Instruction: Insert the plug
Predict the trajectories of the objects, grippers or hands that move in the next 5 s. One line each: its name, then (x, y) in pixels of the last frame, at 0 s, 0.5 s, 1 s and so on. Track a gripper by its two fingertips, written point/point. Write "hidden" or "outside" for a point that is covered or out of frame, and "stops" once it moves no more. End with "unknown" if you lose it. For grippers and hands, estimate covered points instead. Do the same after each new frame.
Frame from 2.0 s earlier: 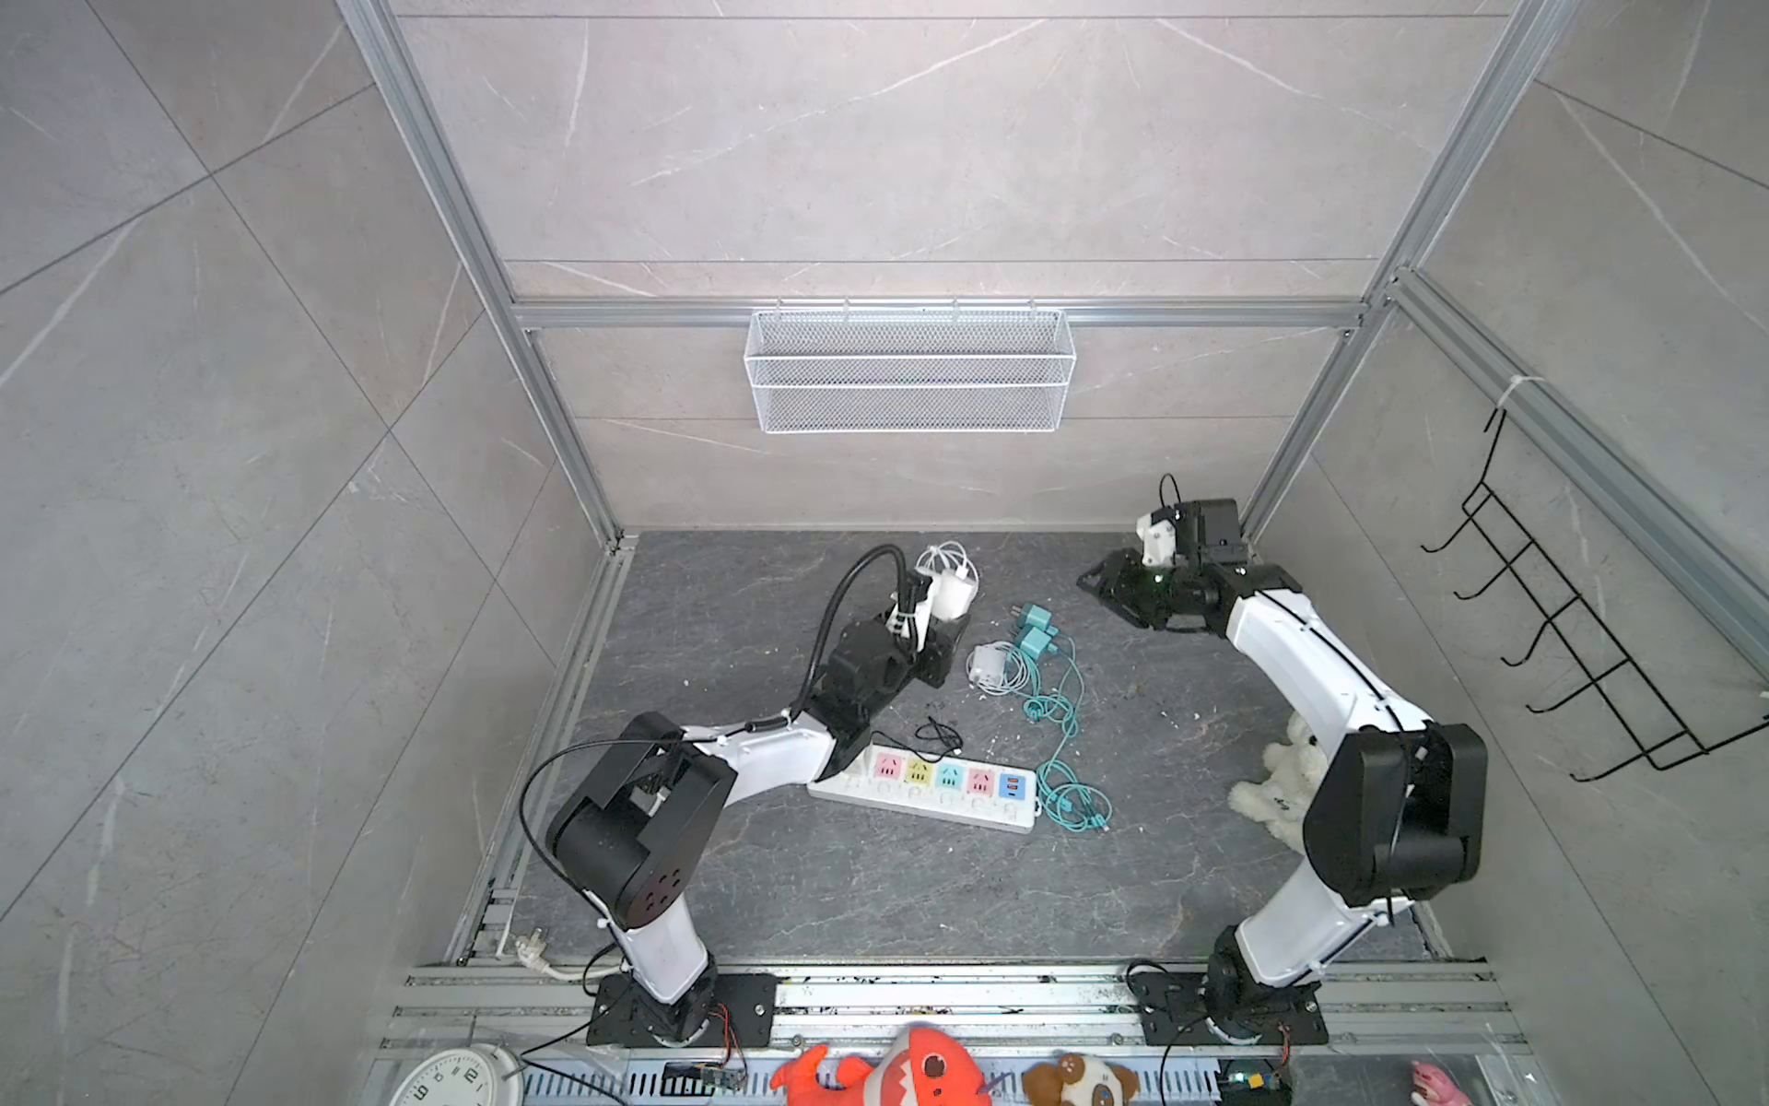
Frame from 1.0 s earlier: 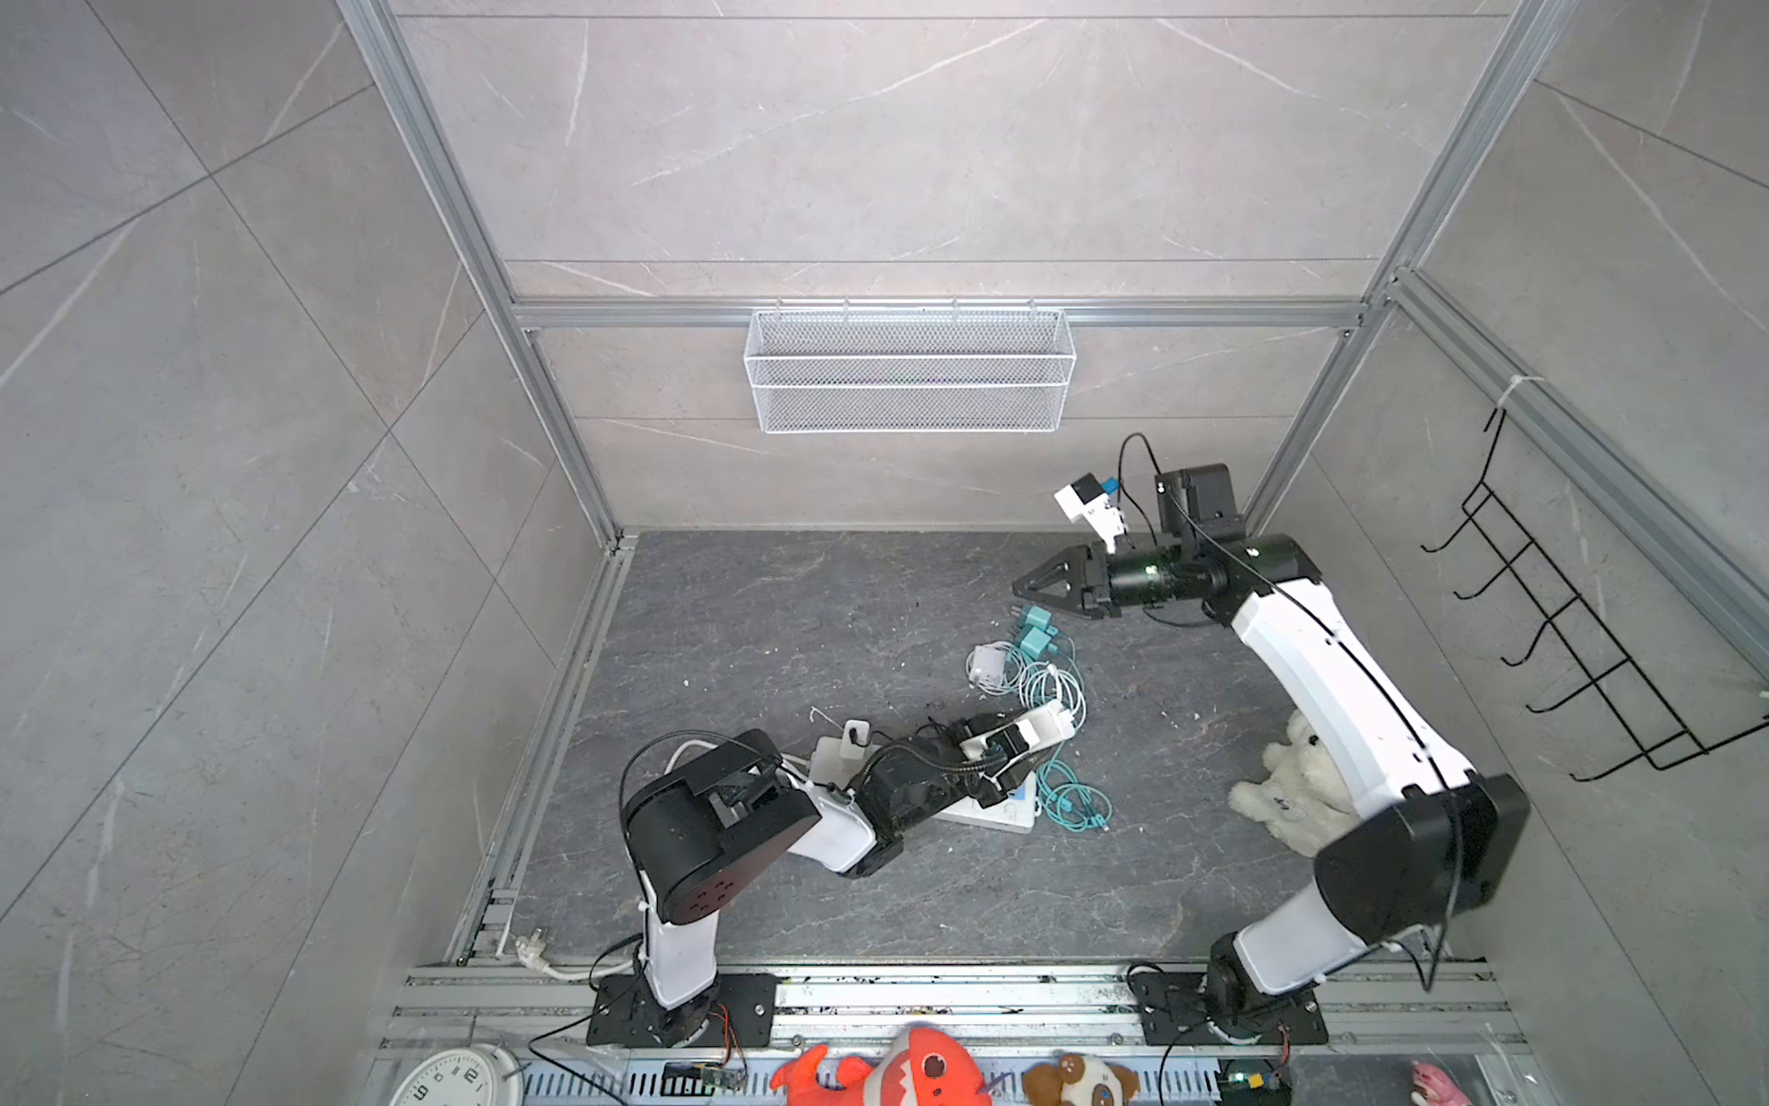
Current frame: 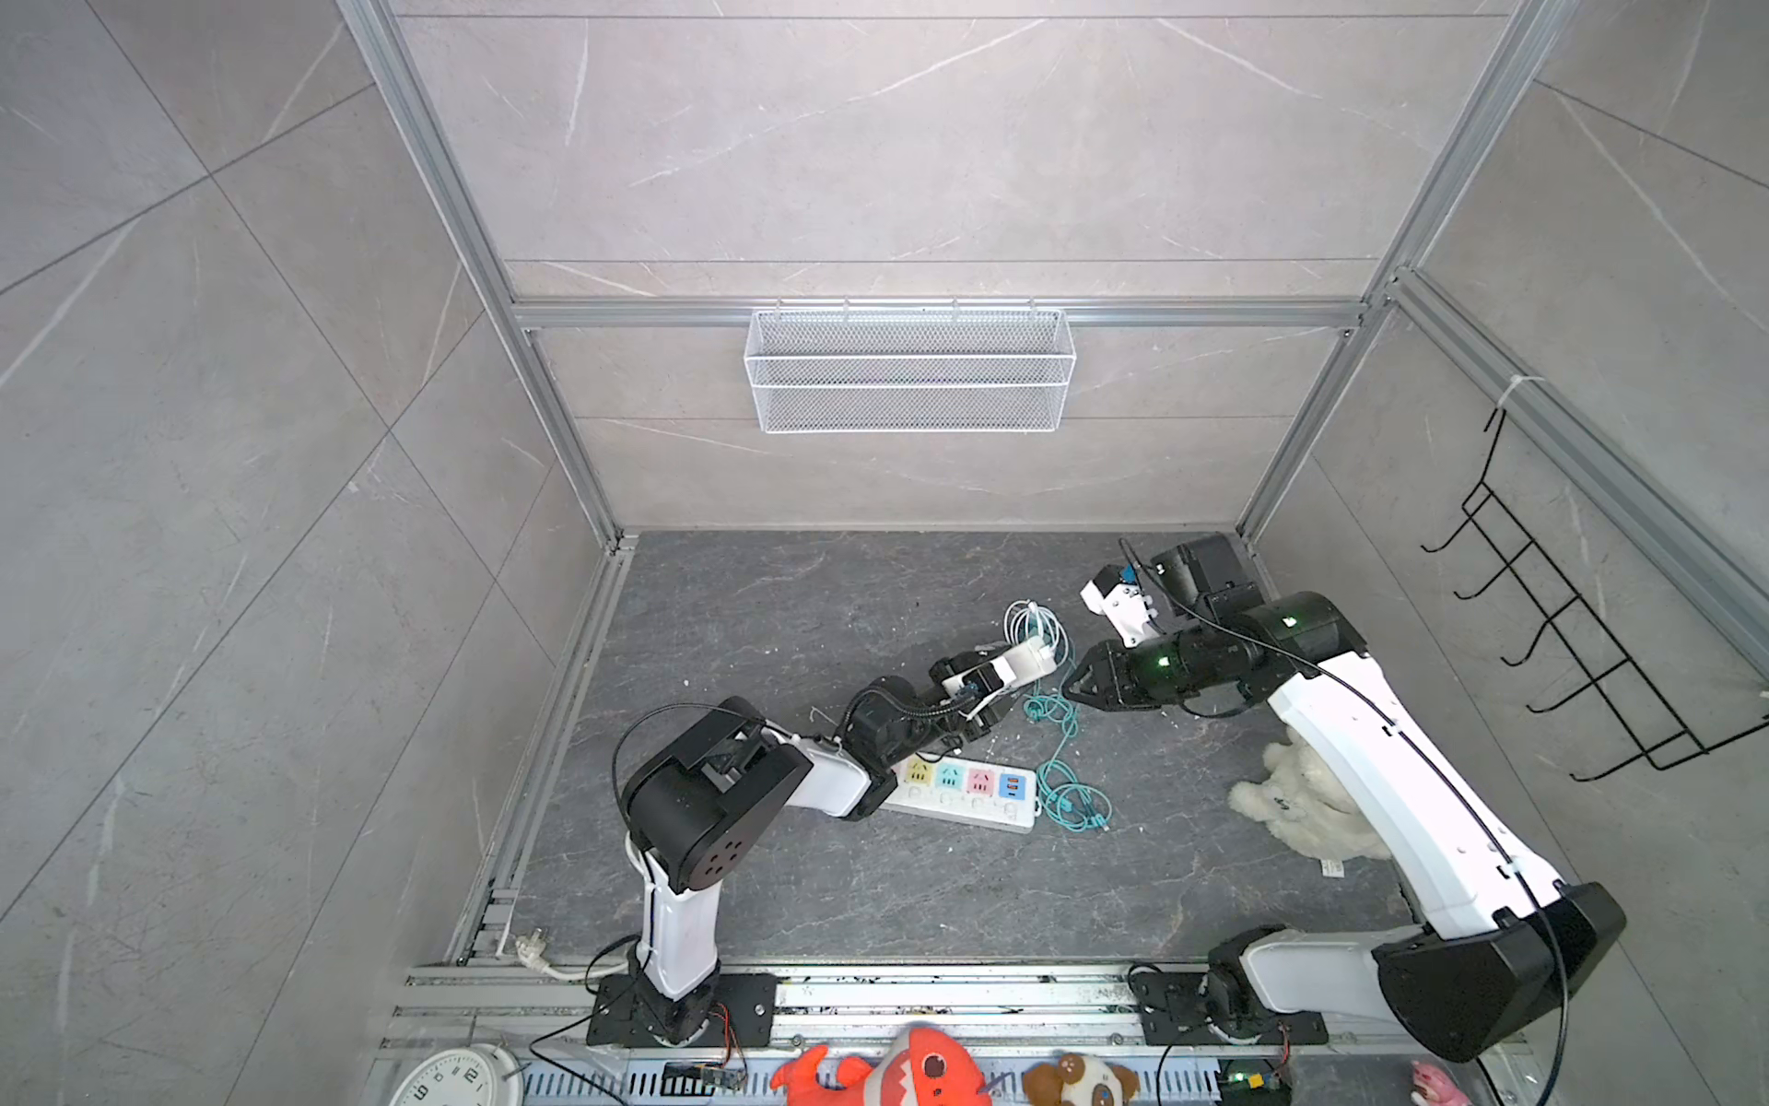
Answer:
white charger with coiled cable: (1028, 650) (1031, 650) (1030, 651) (1028, 653) (1028, 653) (1003, 633) (956, 586) (919, 648) (936, 728) (952, 736) (906, 723)
robot's left gripper: (1016, 652)/(1035, 683) (1023, 653)/(1041, 684) (1027, 652)/(1045, 684) (1026, 653)/(1044, 684) (1024, 654)/(1042, 685) (1006, 639)/(1039, 691) (893, 647)/(943, 680) (773, 785)/(828, 779) (780, 823)/(825, 810) (791, 818)/(830, 804) (789, 770)/(823, 754)
robot's right gripper: (1064, 693)/(1082, 692) (1046, 679)/(1073, 678) (1032, 664)/(1058, 663) (1026, 659)/(1047, 659) (1030, 660)/(1046, 658) (1047, 652)/(1064, 651) (1011, 557)/(1027, 551) (900, 645)/(911, 632) (969, 752)/(979, 735) (981, 810)/(991, 791) (939, 786)/(949, 768)

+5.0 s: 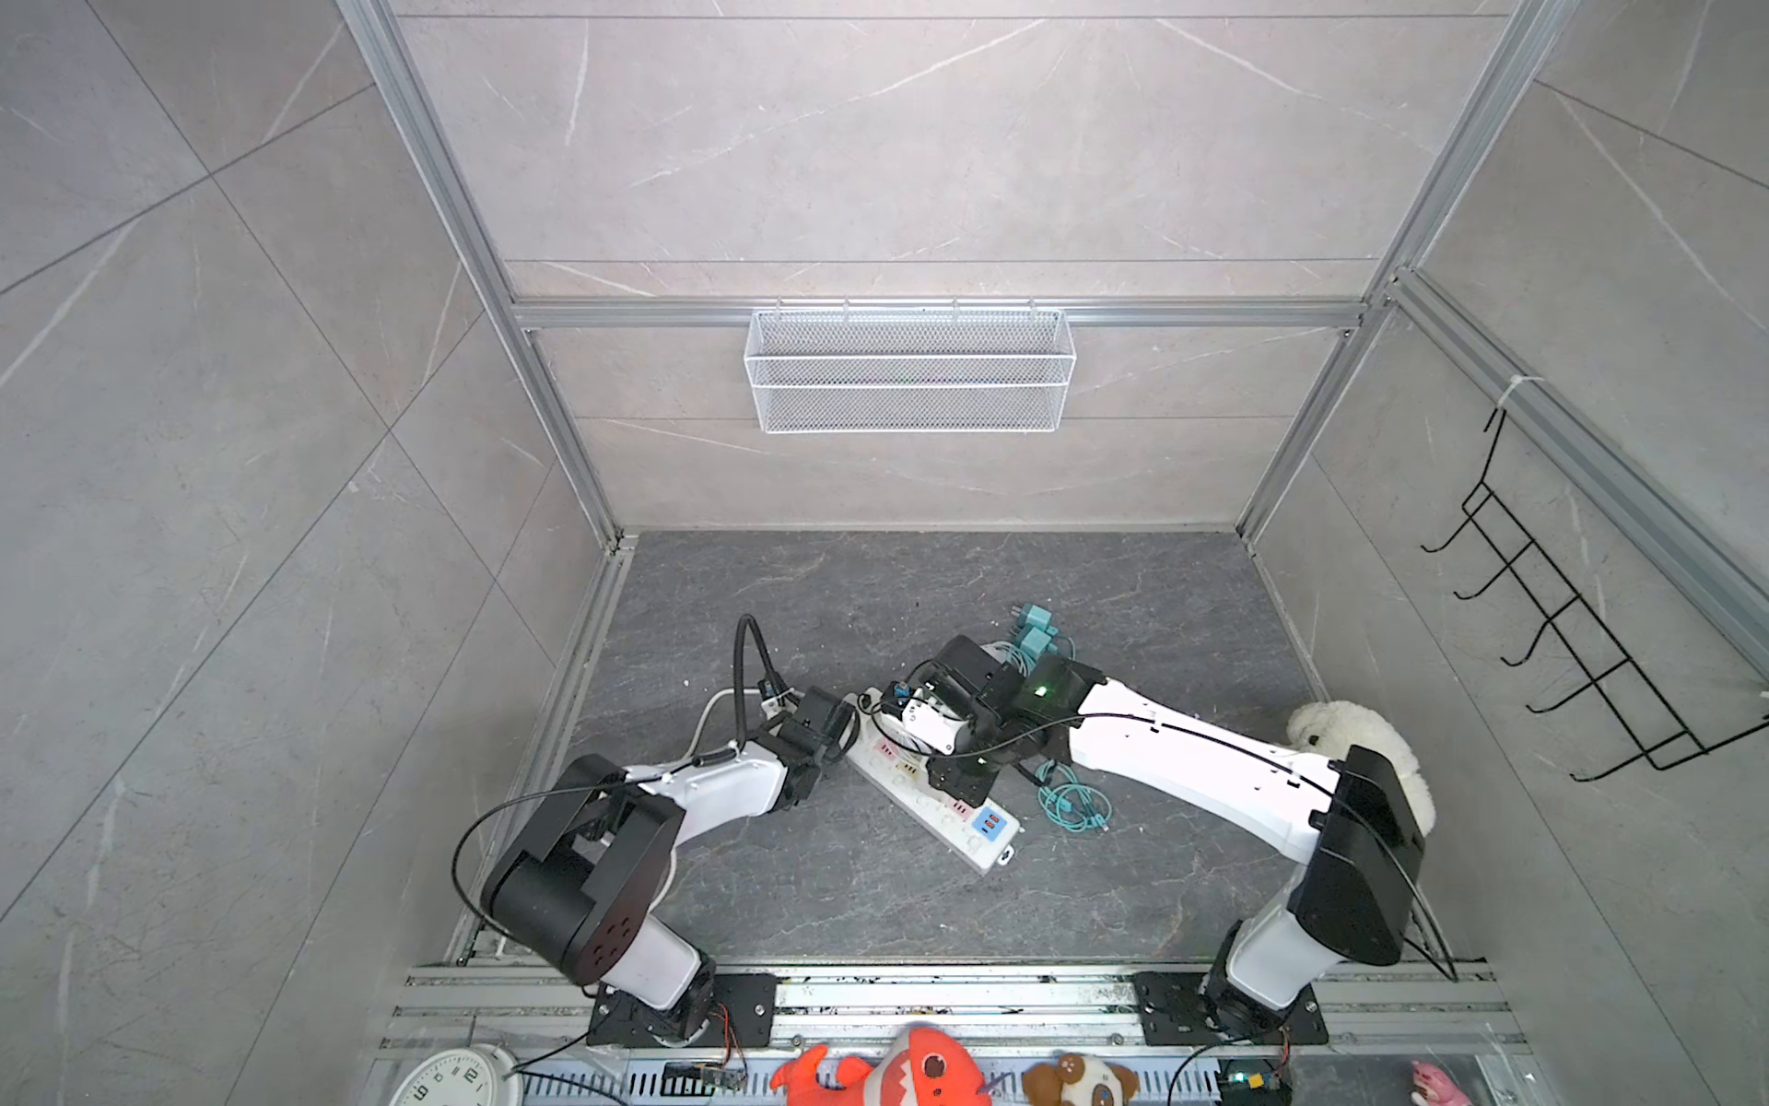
white charger with coiled cable: (901, 722) (909, 694) (929, 694) (905, 704) (894, 708) (893, 708) (893, 708) (893, 708) (893, 708) (893, 708) hidden
robot's left gripper: (792, 764)/(825, 749) (807, 735)/(837, 721) (812, 730)/(840, 717) stops
robot's right gripper: (936, 783)/(946, 765) (935, 712)/(946, 698) (943, 710)/(954, 697) (908, 726)/(918, 713) (902, 728)/(913, 715) stops

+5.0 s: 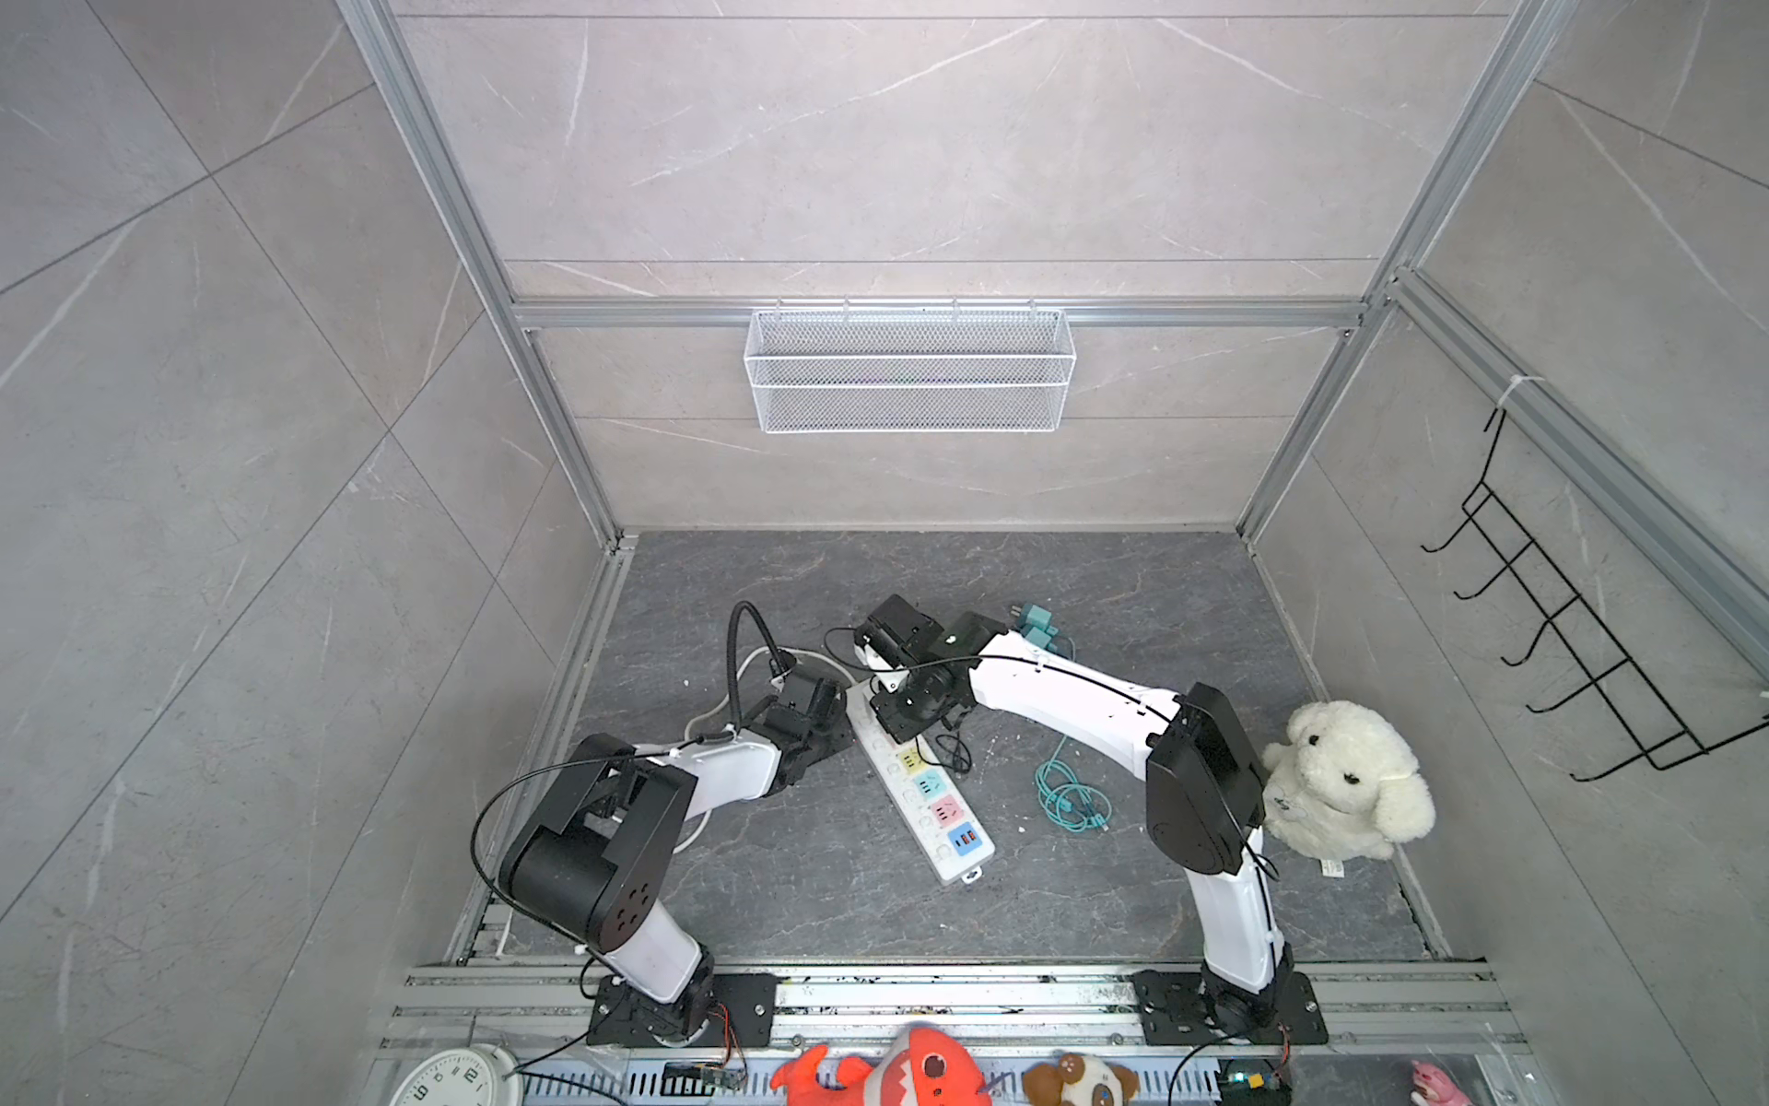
robot's left gripper: (822, 734)/(847, 722) (821, 737)/(846, 726) (815, 745)/(841, 733) (798, 736)/(832, 720) (757, 754)/(803, 732) (741, 759)/(793, 736) (819, 739)/(874, 741) (985, 720)/(1034, 754) (978, 645)/(1026, 669) (921, 613)/(968, 622) (944, 637)/(991, 647)
robot's right gripper: (891, 724)/(906, 714) (892, 726)/(907, 717) (890, 728)/(906, 719) (889, 730)/(905, 721) (887, 728)/(904, 719) (883, 742)/(914, 725) (971, 825)/(1003, 812) (1095, 759)/(1131, 767) (1109, 623)/(1141, 636) (1004, 565)/(1030, 572) (1007, 644)/(1033, 653)

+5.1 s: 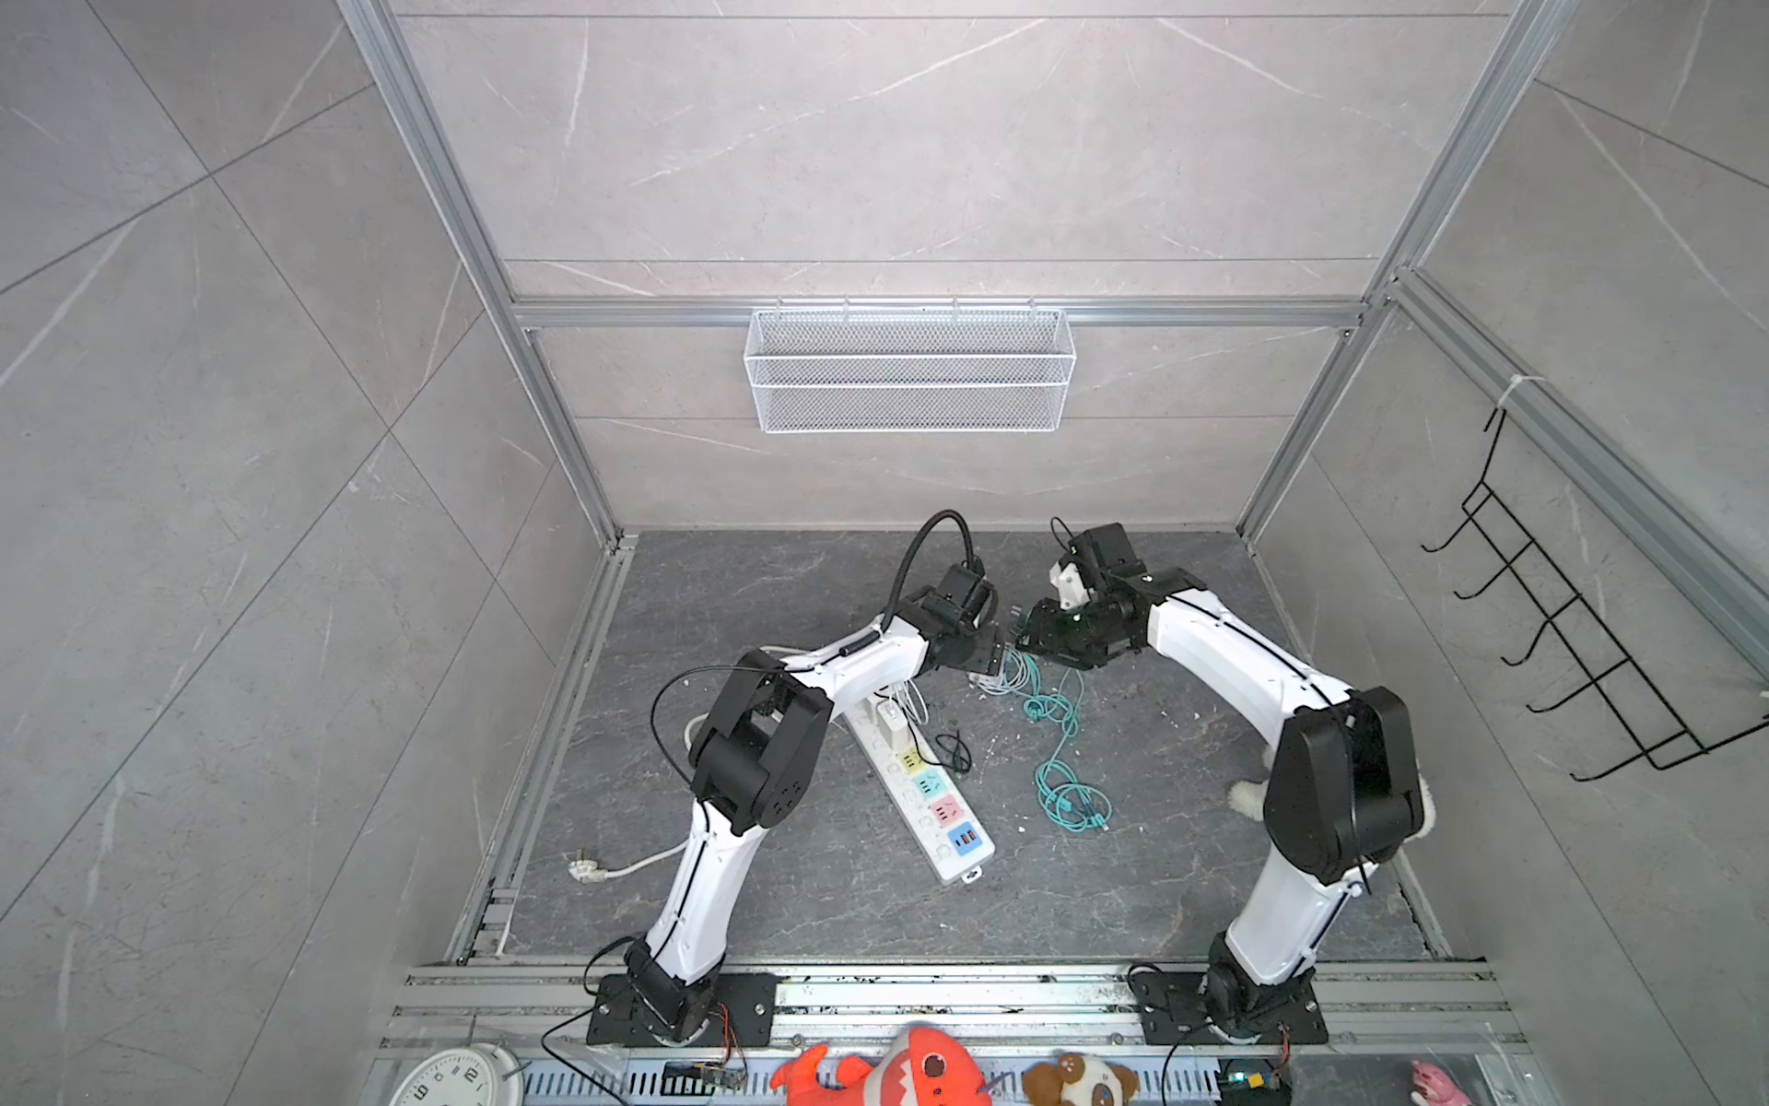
white charger with coiled cable: (990, 666) hidden hidden (998, 658) (993, 607) (994, 593) (1002, 652) (1010, 711) (1017, 735) (1023, 729) (1029, 725)
robot's left gripper: (953, 643)/(1000, 653) (972, 669)/(1017, 679) (972, 672)/(1012, 680) (975, 672)/(1005, 681) (959, 596)/(988, 608) (971, 551)/(999, 566) (952, 595)/(979, 616) (978, 708)/(1005, 746) (1011, 721)/(1034, 758) stops
robot's right gripper: (1017, 645)/(1044, 654) (1074, 675)/(1102, 685) (1105, 694)/(1132, 705) (1110, 705)/(1138, 717) (1133, 739)/(1165, 752) (1130, 761)/(1160, 777) (1120, 751)/(1150, 767) (1096, 632)/(1121, 647) (1008, 564)/(1025, 569) (1042, 674)/(1050, 672) (1060, 759)/(1068, 756)

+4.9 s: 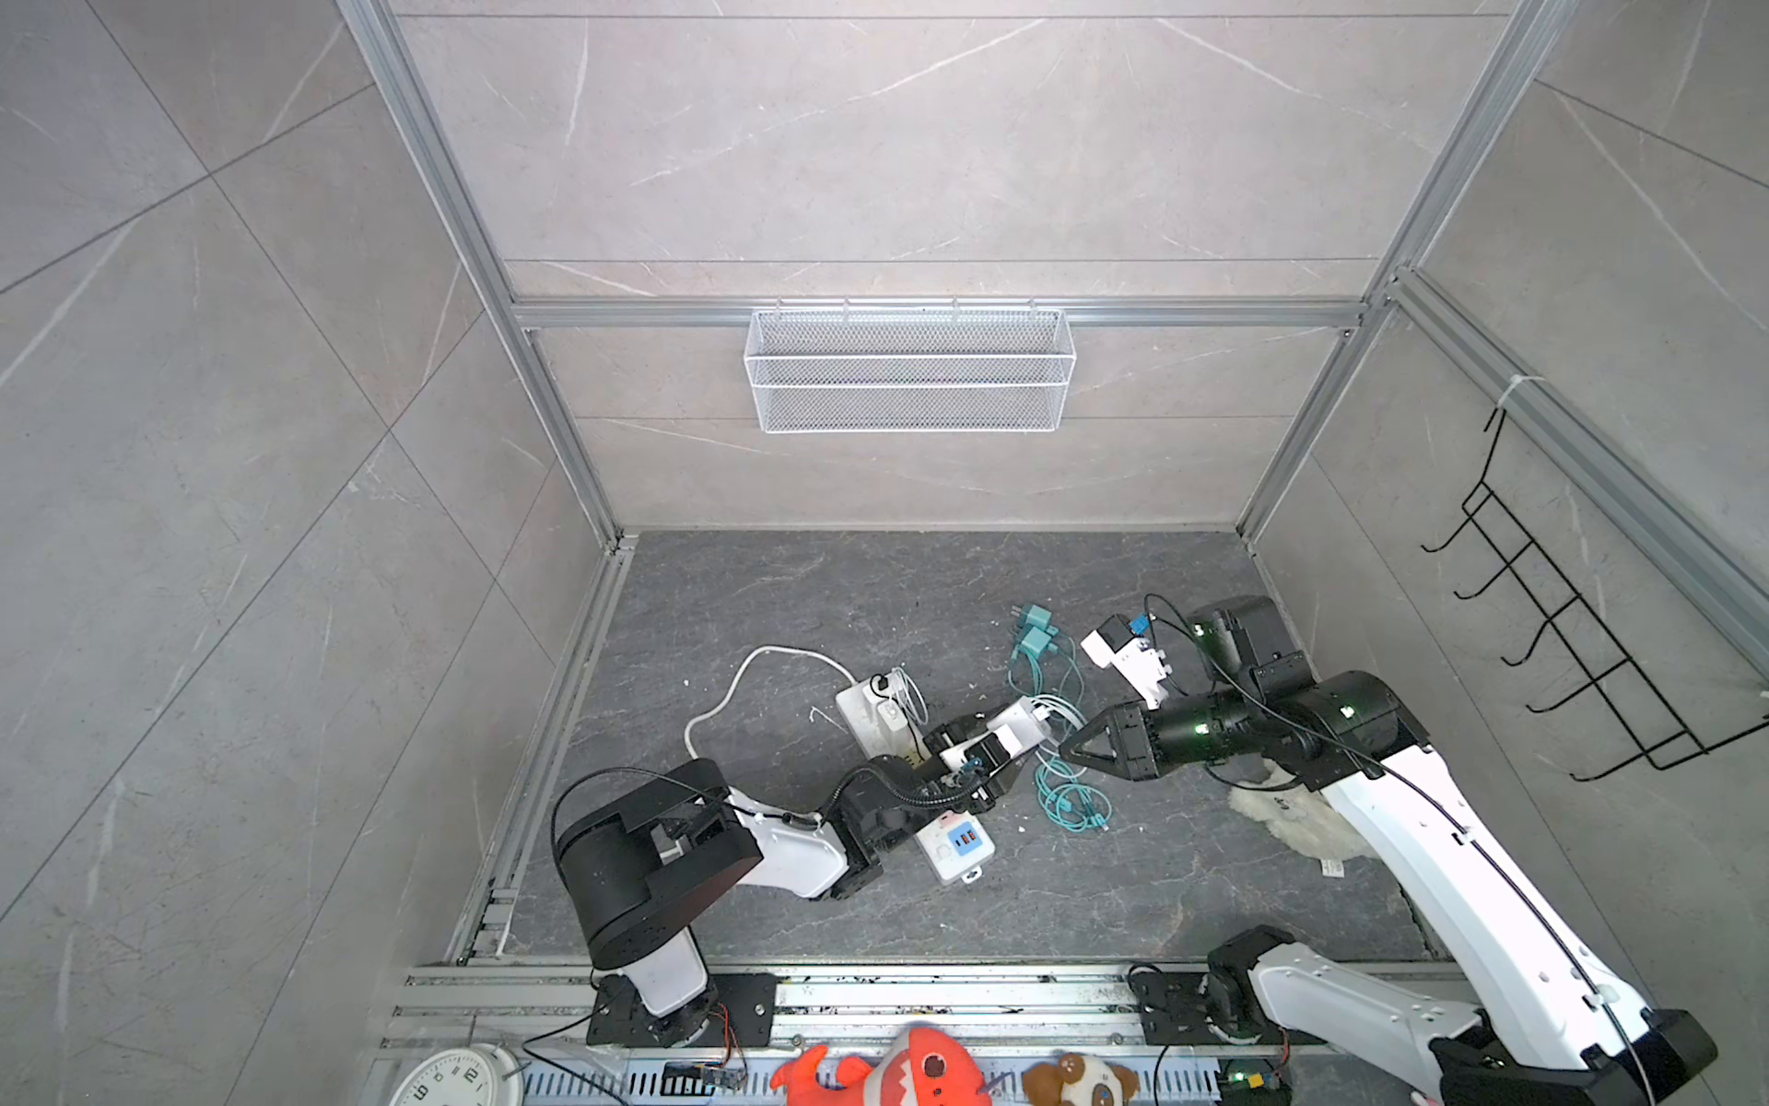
white charger with coiled cable: (1028, 724) (1032, 726) (1036, 727) (1031, 718) (1030, 710) (1036, 701) (1041, 691) (1050, 663) (1041, 616) (938, 612) (951, 688)
robot's left gripper: (1013, 710)/(1037, 746) (1030, 719)/(1055, 756) (1027, 716)/(1053, 752) (1022, 713)/(1049, 748) (1015, 706)/(1043, 739) (1015, 706)/(1044, 739) (1017, 698)/(1047, 731) (1014, 690)/(1058, 744) (877, 663)/(939, 694) (745, 676)/(792, 673) (777, 603)/(816, 599)
robot's right gripper: (1060, 753)/(1068, 750) (1057, 761)/(1071, 758) (1048, 750)/(1069, 747) (1031, 736)/(1048, 735) (1024, 726)/(1039, 725) (1019, 722)/(1036, 720) (1022, 714)/(1034, 710) (1058, 679)/(1076, 675) (1048, 617)/(1068, 617) (933, 605)/(953, 602) (885, 727)/(905, 719)

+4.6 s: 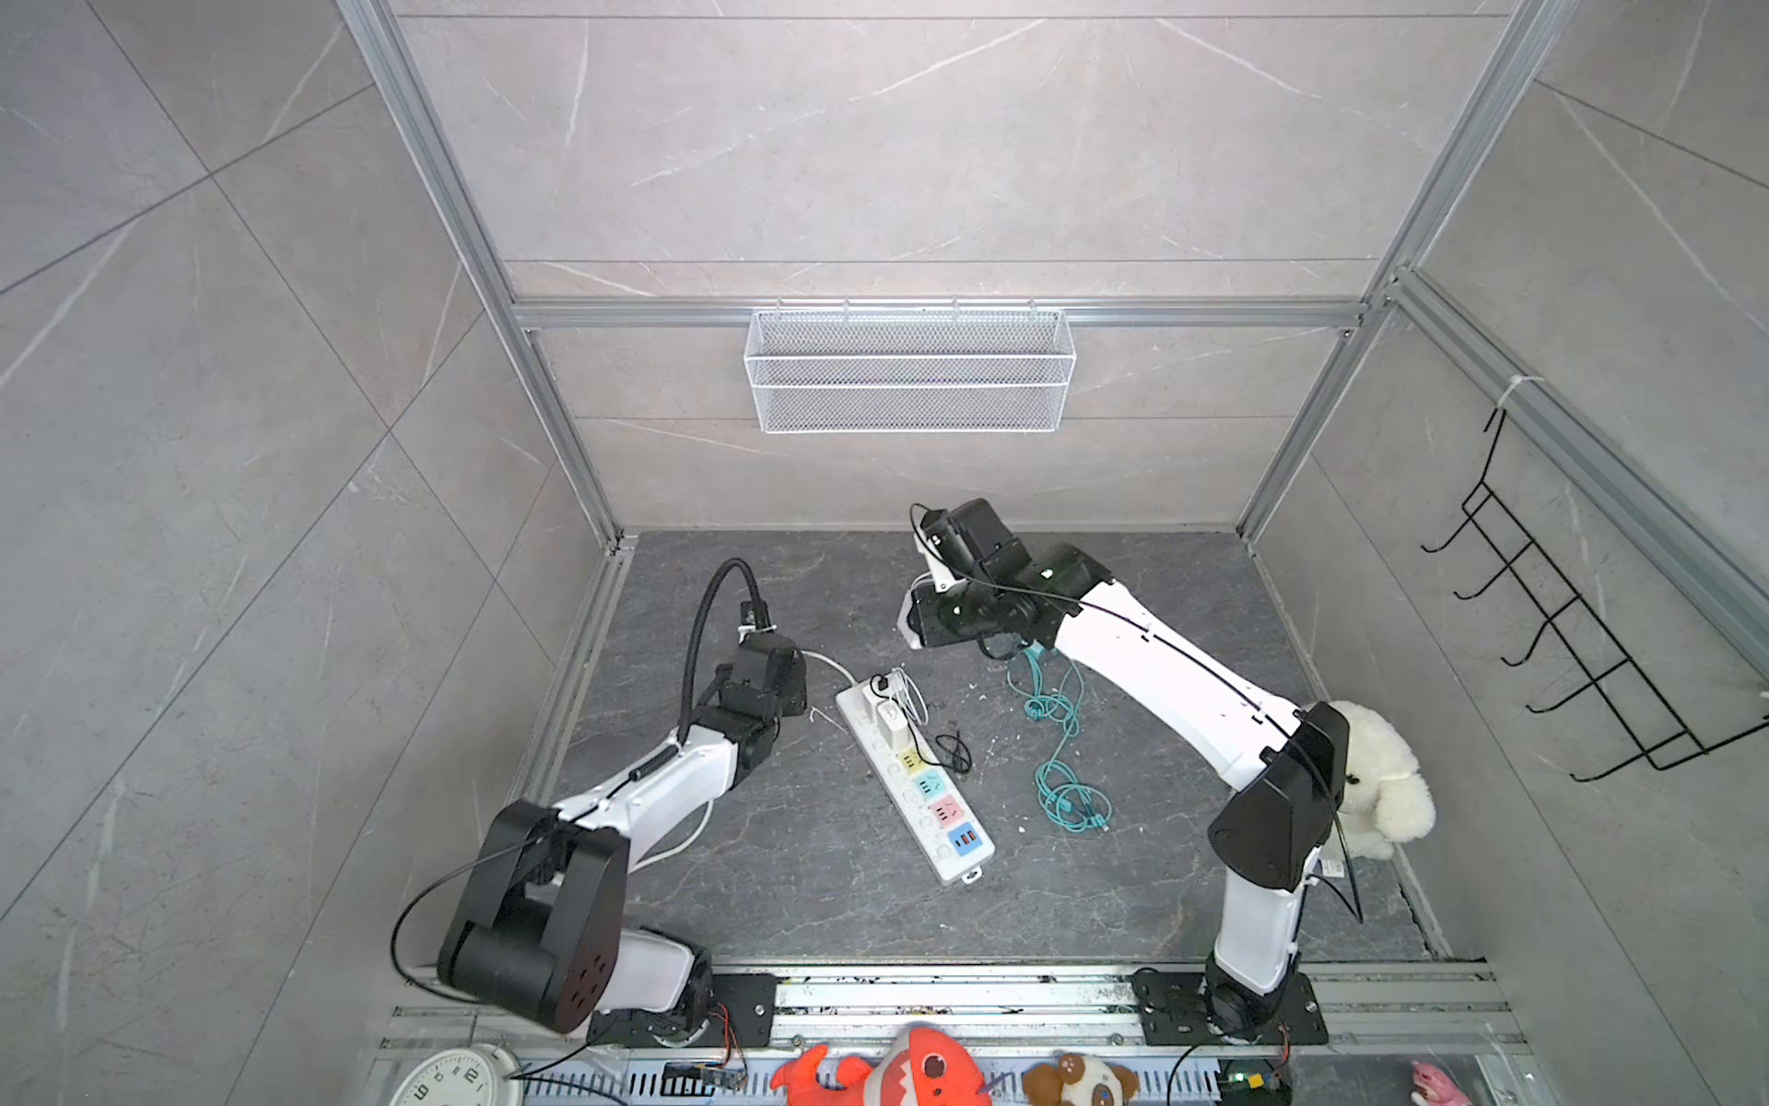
white charger with coiled cable: (895, 711) (895, 711) (895, 711) (899, 714) (913, 733) (918, 748) (918, 752) (920, 752) (920, 752) (920, 752) hidden
white charger with coiled cable: (918, 611) (959, 707) (1000, 799) (1025, 832) hidden hidden hidden hidden hidden hidden hidden
white power strip: (918, 780) (918, 780) (918, 780) (922, 781) (944, 788) (959, 788) stops
robot's left gripper: (747, 671)/(791, 667) (781, 591)/(818, 587) (791, 632)/(818, 629) (797, 696)/(820, 691) (804, 762)/(828, 757) (827, 800)/(850, 795) (828, 809)/(848, 805) (823, 822)/(842, 818) stops
robot's right gripper: (913, 621)/(933, 617) (900, 745)/(921, 737) (998, 811)/(1019, 805) (1019, 843)/(1040, 837) (968, 824)/(989, 819) (949, 781)/(972, 778) (959, 773)/(982, 773) (954, 767)/(976, 768) stops

